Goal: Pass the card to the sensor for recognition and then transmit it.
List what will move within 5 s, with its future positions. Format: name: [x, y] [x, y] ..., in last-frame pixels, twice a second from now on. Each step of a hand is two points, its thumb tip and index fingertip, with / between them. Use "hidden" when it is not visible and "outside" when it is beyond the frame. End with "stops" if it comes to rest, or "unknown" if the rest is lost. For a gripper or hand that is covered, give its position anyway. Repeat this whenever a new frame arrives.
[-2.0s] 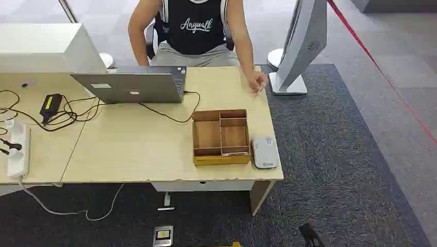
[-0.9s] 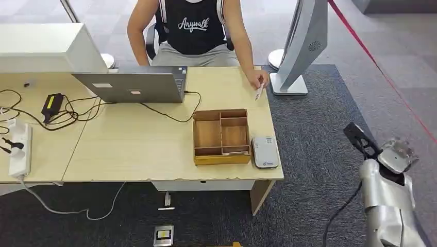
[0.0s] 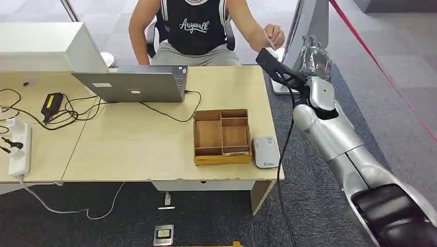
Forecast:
white ID card: [270, 40] [255, 78] [261, 82] [266, 80] hidden hidden hidden hidden hidden hidden hidden
human hand: [266, 35]/[271, 37] [250, 70]/[256, 70] [256, 83]/[262, 84] [257, 83]/[262, 83] [238, 78]/[241, 86] [238, 99]/[243, 101] stops
robot hand: [298, 55]/[306, 37] [264, 68]/[268, 50] [266, 74]/[268, 56] [267, 78]/[271, 69] [266, 76]/[271, 67] [276, 89]/[281, 81] [283, 120]/[289, 111] [282, 124]/[287, 115] [279, 126]/[284, 117] [270, 132]/[274, 122] [263, 138]/[268, 129]

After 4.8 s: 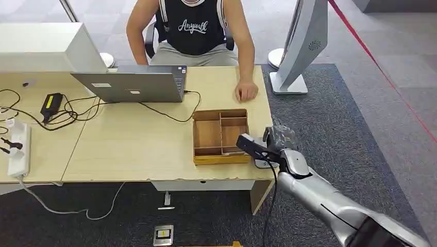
human hand: [237, 99]/[242, 100] [237, 99]/[242, 100] [237, 99]/[242, 100] [237, 99]/[242, 100] [237, 99]/[242, 100] [237, 98]/[242, 100] [241, 87]/[248, 89] [241, 82]/[248, 85] [229, 93]/[236, 96] [228, 91]/[235, 90] [227, 88]/[235, 89]
robot hand: [264, 138]/[268, 129] [263, 139]/[268, 130] [263, 139]/[268, 131] [263, 139]/[268, 131] [262, 139]/[268, 130] [270, 110]/[276, 100] [273, 77]/[279, 67] [254, 68]/[259, 58] [235, 79]/[239, 69] [234, 82]/[238, 69] [239, 82]/[241, 61]

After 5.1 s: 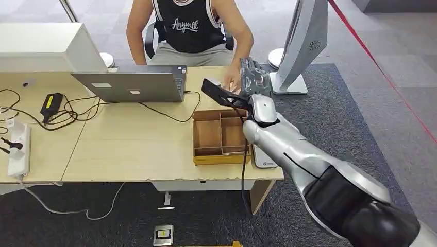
human hand: [226, 87]/[234, 89] [246, 87]/[252, 92] [257, 95]/[266, 99] stops
robot hand: [240, 81]/[242, 59] [240, 82]/[242, 58] [238, 84]/[231, 53] [238, 104]/[231, 73] [238, 124]/[230, 92] [231, 142]/[223, 112] [231, 150]/[224, 122] [231, 152]/[225, 125] [231, 154]/[226, 127] [231, 155]/[227, 129] [236, 156]/[232, 129]

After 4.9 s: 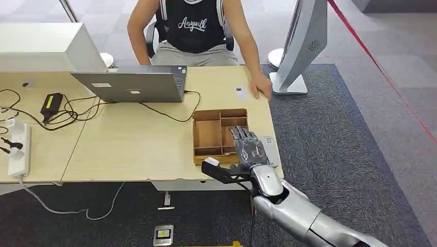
human hand: [257, 98]/[268, 100] [257, 98]/[268, 100] [257, 98]/[268, 100] [257, 98]/[268, 100] [257, 98]/[268, 100] [257, 98]/[268, 100] [257, 98]/[268, 100] [247, 69]/[254, 74] [230, 23]/[229, 31] [226, 47]/[231, 56] [223, 72]/[233, 81]
robot hand: [235, 156]/[231, 129] [240, 156]/[239, 127] [244, 156]/[243, 127] [243, 156]/[242, 127] [234, 156]/[231, 144] [229, 157]/[225, 152] [228, 151]/[226, 143] [232, 131]/[230, 120] [238, 104]/[234, 93] [236, 88]/[234, 74] [234, 71]/[235, 55]

